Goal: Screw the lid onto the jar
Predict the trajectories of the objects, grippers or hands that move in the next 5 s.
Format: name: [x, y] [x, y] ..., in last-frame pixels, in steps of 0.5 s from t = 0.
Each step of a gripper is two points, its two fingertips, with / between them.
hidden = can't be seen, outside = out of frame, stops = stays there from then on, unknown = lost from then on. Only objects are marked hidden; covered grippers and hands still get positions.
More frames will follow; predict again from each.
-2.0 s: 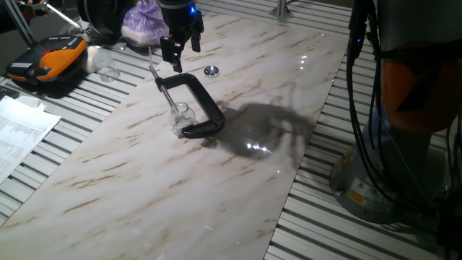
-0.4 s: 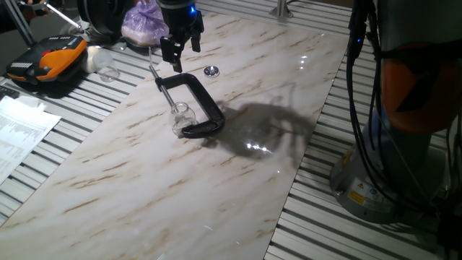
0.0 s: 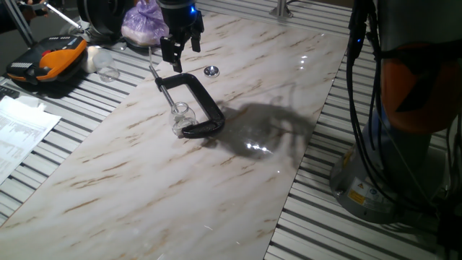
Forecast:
gripper: [178, 70]/[196, 51] [178, 70]/[196, 51] [179, 69]/[196, 52] [182, 68]/[193, 58] [185, 65]/[189, 61] [186, 61]/[186, 61] [183, 53]/[183, 53] [185, 49]/[185, 49] [188, 43]/[188, 43] [192, 40]/[192, 40] [197, 40]/[197, 40]

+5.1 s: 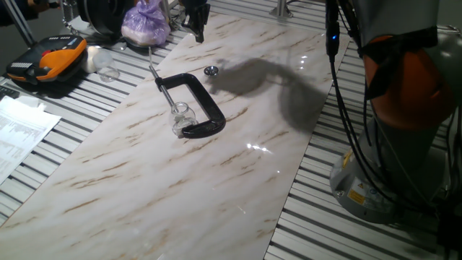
gripper: [199, 40]/[199, 40] [202, 42]/[202, 42] [205, 42]/[205, 42] [208, 45]/[208, 45] [210, 47]/[210, 47] [210, 51]/[210, 51] stops

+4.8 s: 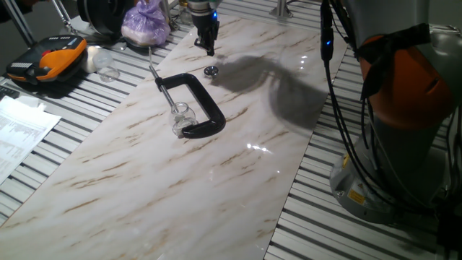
gripper: [210, 54]/[210, 54] [210, 54]/[210, 54] [210, 53]/[210, 53] [212, 56]/[212, 56] [213, 59]/[213, 59] [212, 61]/[214, 58] [211, 63]/[216, 56] [211, 67]/[217, 59] [209, 69]/[217, 59] [208, 72]/[216, 60] [208, 73]/[216, 62]

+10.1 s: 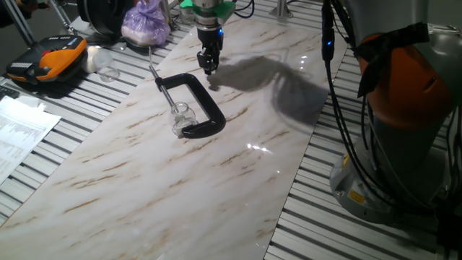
small silver lid: [210, 68] [208, 67] [205, 69] [203, 74] [203, 78] [201, 81] [200, 83] [201, 83] [200, 83] [198, 83] [194, 86]
gripper: [208, 72]/[215, 64] [206, 72]/[214, 63] [202, 72]/[210, 64] [199, 79]/[208, 70] [199, 83]/[208, 75] [198, 86]/[207, 77] [197, 88]/[206, 78] [197, 88]/[205, 78] [197, 88]/[206, 79] [195, 88]/[203, 79] [191, 91]/[200, 81]

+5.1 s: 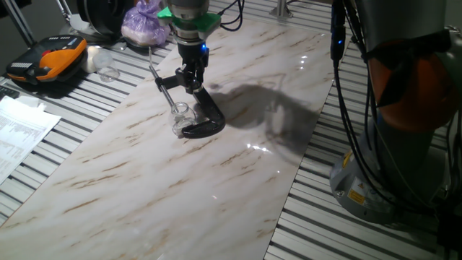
small silver lid: [193, 87] [189, 89] [185, 93] [181, 99] [179, 102] [178, 104] [178, 106] [178, 107] stops
gripper: [190, 91]/[199, 82] [186, 92]/[195, 82] [181, 95]/[191, 85] [177, 102]/[188, 91] [175, 107]/[185, 97] [173, 108]/[184, 98] [173, 110]/[184, 100] [173, 111]/[184, 100] stops

